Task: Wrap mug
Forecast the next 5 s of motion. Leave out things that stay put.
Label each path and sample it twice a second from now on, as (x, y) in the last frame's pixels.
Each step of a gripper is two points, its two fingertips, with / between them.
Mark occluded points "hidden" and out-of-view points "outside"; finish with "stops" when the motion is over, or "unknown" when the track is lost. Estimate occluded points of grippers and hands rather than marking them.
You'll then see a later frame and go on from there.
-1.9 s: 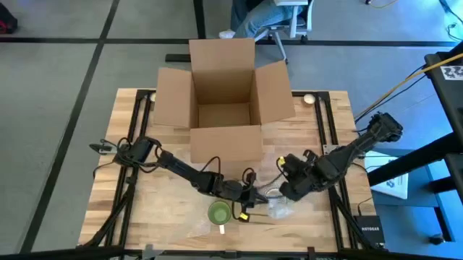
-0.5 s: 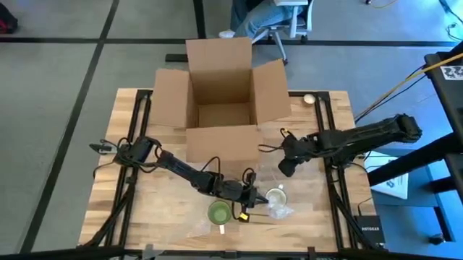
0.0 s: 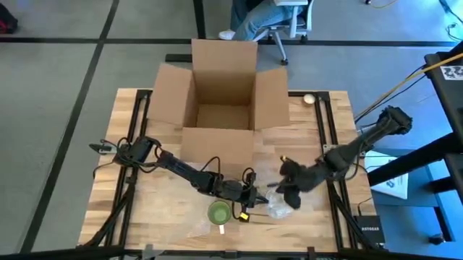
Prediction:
green mug: (220, 214) (220, 214) (227, 209) (230, 213) (218, 225) (218, 225) (218, 225) hidden hidden (207, 221) (208, 214)
clear bubble wrap sheet: (203, 207) (203, 207) (202, 207) (194, 205) (187, 204) (185, 202) (183, 201) (183, 201) (180, 200) (176, 200) (174, 200)
left gripper: (268, 202)/(268, 200) (265, 205)/(265, 202) (257, 192)/(257, 188) (259, 189)/(260, 186) (255, 191)/(256, 188) (236, 204)/(237, 201) (228, 225)/(233, 220) (219, 235)/(233, 222) (210, 232)/(227, 216) (212, 227)/(226, 211) (208, 225)/(216, 220)
right gripper: (278, 190)/(277, 186) (274, 200)/(273, 196) (275, 200)/(274, 195) stops

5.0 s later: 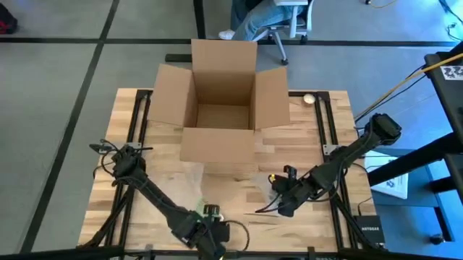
clear bubble wrap sheet: (174, 200) (173, 200) (169, 200) (166, 201) stops
left gripper: (208, 225)/(216, 220) (211, 220)/(218, 216) (210, 219)/(216, 214) (229, 221)/(232, 210) (250, 218)/(252, 207) (261, 215)/(263, 204) (266, 212)/(268, 202) (268, 210)/(270, 201) (266, 210)/(268, 201) (268, 214)/(270, 207) (270, 213)/(271, 209)
right gripper: (277, 197)/(276, 193) (277, 197)/(276, 193) (278, 196)/(276, 192) (276, 196)/(275, 192) (273, 197)/(272, 193) (272, 196)/(271, 192) (273, 195)/(272, 191) (271, 195)/(270, 191) (266, 198)/(266, 194) stops

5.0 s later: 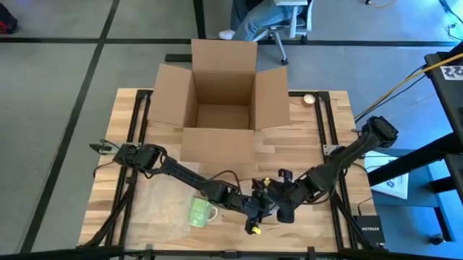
left gripper: (270, 213)/(271, 209) (270, 213)/(271, 209) (270, 213)/(271, 209) (270, 213)/(271, 209) (270, 213)/(271, 209) (268, 212)/(269, 209) (265, 209)/(266, 205) (265, 204)/(266, 200) stops
right gripper: (268, 198)/(268, 194) (268, 198)/(268, 193) (274, 198)/(273, 186) (282, 194)/(282, 179) (280, 199)/(281, 184) (268, 207)/(268, 192) (263, 206)/(263, 194) (264, 204)/(264, 196) (269, 199)/(269, 195) (277, 196)/(277, 192) (289, 204)/(289, 199)

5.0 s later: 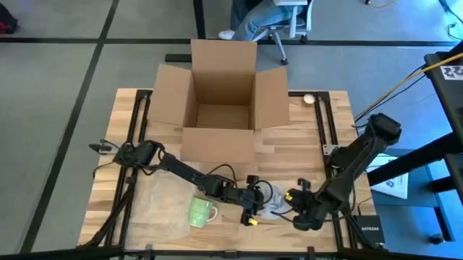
right gripper: (289, 204)/(289, 199) (273, 204)/(274, 199) (276, 202)/(276, 198) (287, 188)/(288, 183) (281, 193)/(282, 188) (278, 194)/(280, 190) (276, 196)/(277, 192) (267, 196)/(268, 193) stops

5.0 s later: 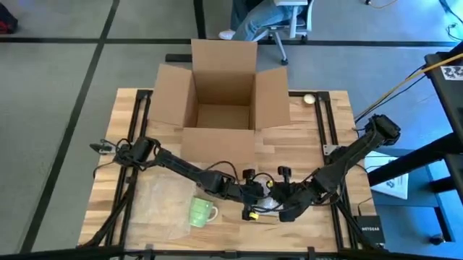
white mug: (265, 199) (264, 199) (262, 199) (260, 199) (260, 199) (259, 199) (257, 199) (254, 199) stops
bubble wrap sheet: (265, 197) (264, 198) (262, 198) (260, 199) (260, 199) (259, 199) (257, 199) stops
left gripper: (263, 198)/(264, 194) (262, 198)/(263, 195) (261, 198)/(261, 195) (259, 198)/(260, 194) (258, 196)/(259, 192) (258, 194)/(258, 190) (256, 195)/(257, 192) (251, 196)/(252, 192) (240, 194)/(241, 190) (242, 198)/(243, 194) (246, 200)/(247, 195)
right gripper: (270, 196)/(270, 191) (266, 197)/(266, 192) (262, 199)/(262, 193) (261, 199)/(261, 193) (266, 198)/(267, 191) (271, 196)/(272, 188) (262, 198)/(263, 190) (255, 199)/(255, 192) stops

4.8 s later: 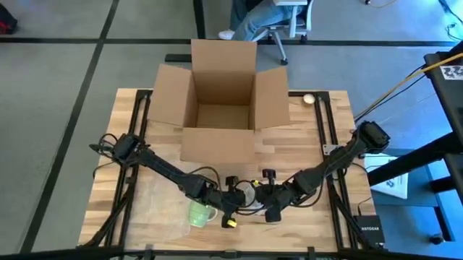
left gripper: (245, 201)/(245, 197) (248, 197)/(249, 192) (252, 194)/(253, 190) (256, 199)/(256, 195) (254, 199)/(254, 195) (234, 196)/(235, 192) (235, 200)/(236, 195) (236, 198)/(237, 194) (239, 195)/(240, 191) (244, 200)/(245, 196) (247, 203)/(247, 198)

